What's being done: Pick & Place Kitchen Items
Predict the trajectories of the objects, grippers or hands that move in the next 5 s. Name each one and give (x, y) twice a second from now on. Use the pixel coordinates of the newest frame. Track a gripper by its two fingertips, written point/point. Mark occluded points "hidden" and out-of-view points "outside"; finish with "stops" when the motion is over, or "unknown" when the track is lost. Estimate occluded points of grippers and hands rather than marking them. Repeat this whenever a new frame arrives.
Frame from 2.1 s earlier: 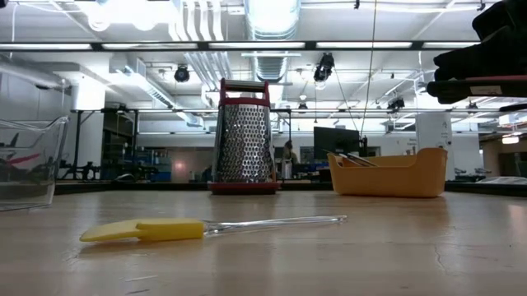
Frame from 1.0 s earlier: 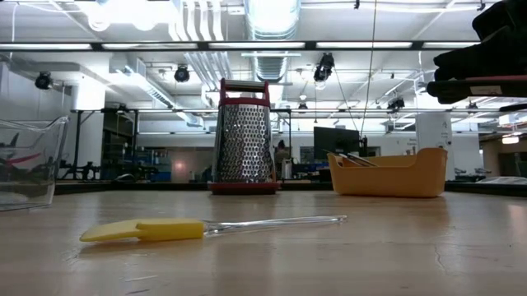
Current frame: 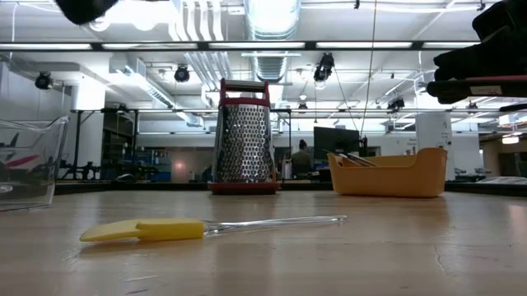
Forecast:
yellow spatula with clear handle: (210, 228) (210, 228) (210, 228) (221, 225) (235, 216) (252, 160) (162, 78) (16, 43) (13, 99) (10, 155) (8, 189)
utensil with clear plastic handle: (4, 188) (4, 188) (4, 188) (4, 188) (4, 188) (4, 188) (4, 188) (4, 188) (3, 194) (3, 200) (2, 203)
robot's left gripper: outside (174, 142)/(167, 122) (164, 237)/(153, 243) (151, 252)/(145, 257) (167, 224)/(166, 224) (182, 143)/(182, 143) (112, 41)/(112, 41) outside outside outside (50, 33)/(50, 25)

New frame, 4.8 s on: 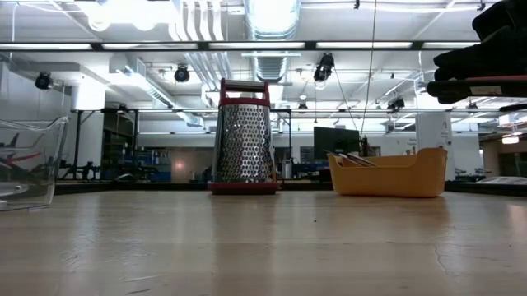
robot's left gripper: outside (160, 52)/(160, 52) (219, 79)/(219, 79) (159, 56)/(159, 56) (139, 72)/(139, 72) (138, 80)/(138, 79) stops

